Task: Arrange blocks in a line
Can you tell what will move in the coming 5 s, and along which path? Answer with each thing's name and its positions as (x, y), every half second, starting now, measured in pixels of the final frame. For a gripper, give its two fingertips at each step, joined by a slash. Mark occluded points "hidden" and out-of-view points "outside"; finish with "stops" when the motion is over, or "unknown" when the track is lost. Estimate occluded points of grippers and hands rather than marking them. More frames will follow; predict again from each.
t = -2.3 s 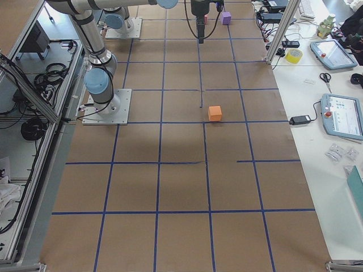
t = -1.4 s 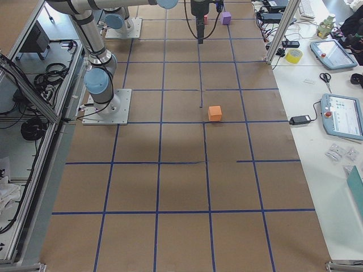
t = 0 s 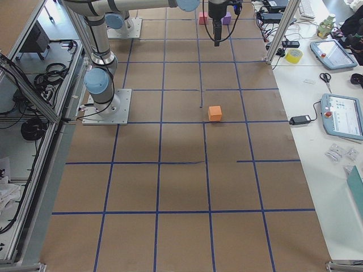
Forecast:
orange block: (215, 113) (215, 113) (215, 113) (215, 113) (215, 113) (215, 114) (215, 114) (219, 97) (222, 81) (218, 71) (213, 61)
robot's right gripper: (216, 35)/(217, 46) (223, 60)/(226, 73) (224, 83)/(229, 96) (217, 101)/(221, 113) (215, 104)/(219, 117) (215, 107)/(219, 119) (216, 110)/(218, 119) (221, 100)/(224, 107) (223, 75)/(225, 82) (217, 57)/(218, 63) (213, 50)/(213, 56)

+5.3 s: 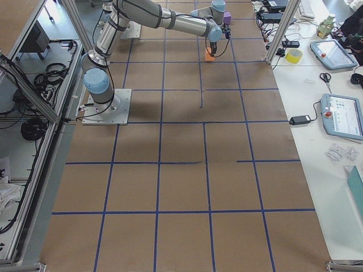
robot's left gripper: outside outside outside outside outside outside outside outside (213, 10)/(214, 17) (215, 30)/(216, 38) (214, 43)/(215, 51)
robot's right gripper: (211, 51)/(212, 56) (210, 53)/(211, 58) (210, 53)/(211, 58) (210, 53)/(211, 58) (210, 53)/(211, 58) (210, 49)/(212, 58) (213, 40)/(214, 49) (210, 28)/(211, 38) (203, 27)/(204, 37) stops

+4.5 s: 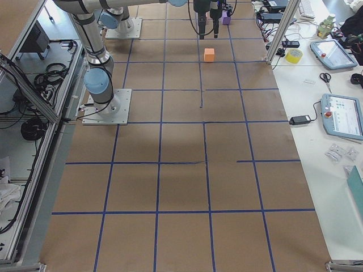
orange block: (209, 55) (209, 55) (209, 55) (210, 54) (213, 48) (219, 35) (222, 22) (219, 15) (217, 13) stops
robot's left gripper: (215, 30)/(216, 38) (214, 43)/(215, 51) (211, 47)/(213, 56) (210, 50)/(212, 57) (214, 47)/(215, 52) (222, 33)/(222, 37) (223, 19)/(224, 23) (220, 12)/(221, 17) (218, 11)/(219, 15) stops

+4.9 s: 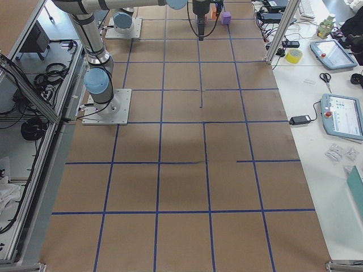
robot's left gripper: (216, 12)/(217, 16) (216, 14)/(216, 18) (214, 15)/(215, 19) (214, 16)/(215, 19) (214, 16)/(215, 20) (214, 16)/(214, 21) (215, 11)/(216, 17) (212, 0)/(213, 7) outside outside outside

